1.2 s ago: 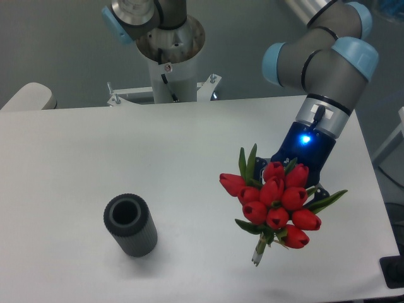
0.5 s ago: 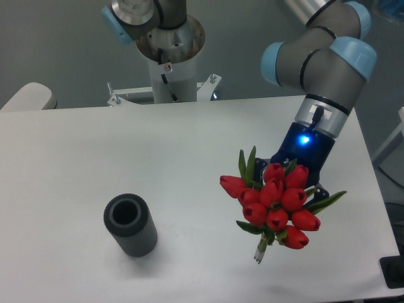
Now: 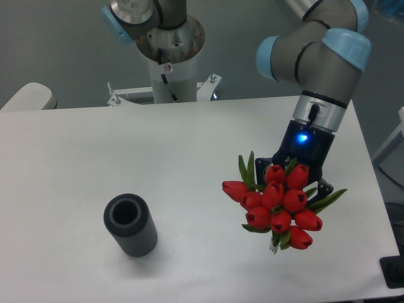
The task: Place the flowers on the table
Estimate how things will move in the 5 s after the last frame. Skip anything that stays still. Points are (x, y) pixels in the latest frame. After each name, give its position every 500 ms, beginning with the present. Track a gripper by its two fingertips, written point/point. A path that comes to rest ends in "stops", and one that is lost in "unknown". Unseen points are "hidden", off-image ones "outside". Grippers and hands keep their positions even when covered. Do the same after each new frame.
red tulip bouquet: (278, 204) (273, 204) (257, 205) (249, 199) (243, 195) (239, 197) (236, 200) (235, 205) stops
gripper: (283, 227)/(265, 219) (288, 219)/(272, 213) (279, 211)/(266, 203) (272, 198)/(262, 190) (264, 190)/(256, 182) (260, 191)/(252, 183) (251, 196)/(244, 187) (257, 203)/(239, 181) (272, 209)/(250, 185) (271, 222)/(244, 194) (256, 254)/(222, 227)

